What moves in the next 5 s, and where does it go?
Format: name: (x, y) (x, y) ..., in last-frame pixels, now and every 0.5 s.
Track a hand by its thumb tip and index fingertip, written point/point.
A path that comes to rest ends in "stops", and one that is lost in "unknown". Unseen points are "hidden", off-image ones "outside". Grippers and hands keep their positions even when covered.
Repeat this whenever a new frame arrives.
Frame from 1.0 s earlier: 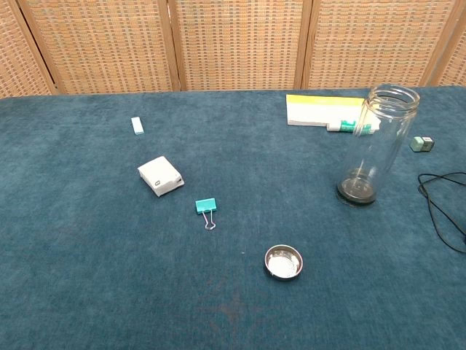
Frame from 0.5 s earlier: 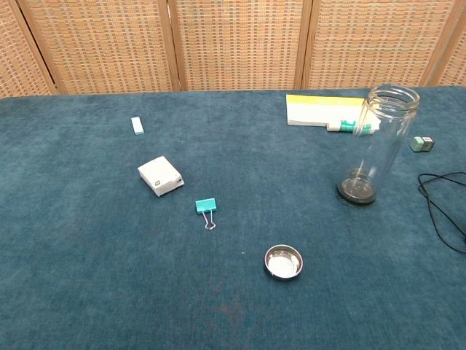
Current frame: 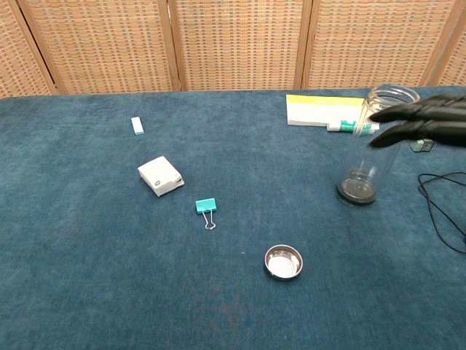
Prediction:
round metal tea strainer: (283, 262) (283, 262) (283, 262) (283, 262) (283, 262) (283, 262) (282, 260) (273, 236) (264, 144) (325, 37) (398, 61)
right robot hand: (465, 219)/(371, 144) (374, 245)/(301, 189) (312, 262)/(277, 232) (299, 268)/(276, 246) (287, 271)/(270, 253) (289, 269)/(273, 254) (283, 257)/(277, 251) (273, 229)/(270, 225) (266, 129)/(263, 127) (327, 18)/(324, 16) (402, 44)/(398, 42)

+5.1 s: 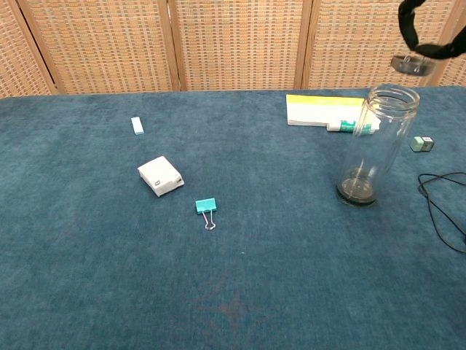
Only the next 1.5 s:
round metal tea strainer: (412, 66) (394, 86) (393, 94) (391, 106)
right robot hand: (417, 49)/(413, 47) (397, 72)/(394, 70) (398, 81)/(385, 65) (411, 101)/(355, 26)

